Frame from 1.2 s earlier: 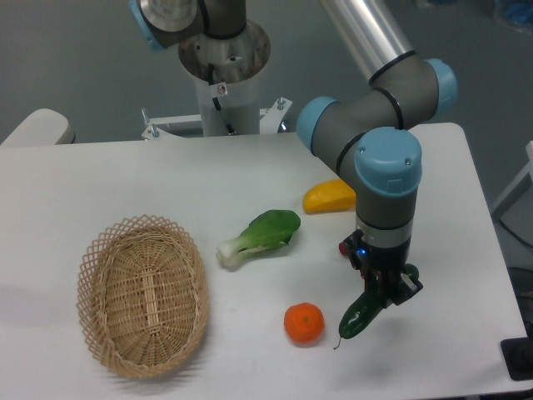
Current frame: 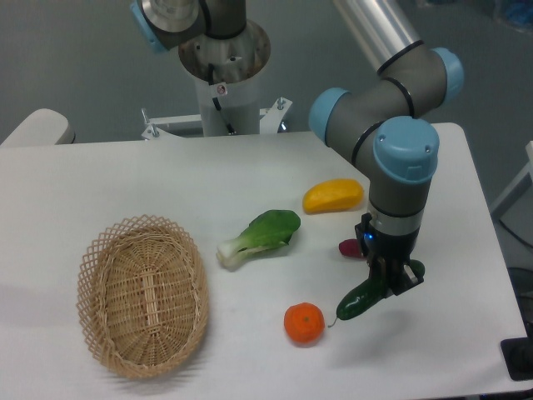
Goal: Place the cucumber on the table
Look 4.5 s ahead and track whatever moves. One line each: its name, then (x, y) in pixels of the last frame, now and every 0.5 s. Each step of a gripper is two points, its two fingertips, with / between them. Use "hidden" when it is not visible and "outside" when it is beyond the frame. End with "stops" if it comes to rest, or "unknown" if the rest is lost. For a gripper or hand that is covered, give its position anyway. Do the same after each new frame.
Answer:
dark green cucumber: (380, 291) (375, 277) (362, 275) (347, 274) (341, 277) (336, 281) stops
gripper: (385, 290)/(378, 281) (380, 280)/(377, 271) (359, 279)/(357, 269) (350, 278)/(348, 267) (342, 282)/(339, 272) (341, 285)/(337, 269) (355, 298)/(345, 257) (375, 295)/(345, 257) (347, 303)/(303, 274) (337, 289)/(293, 258)

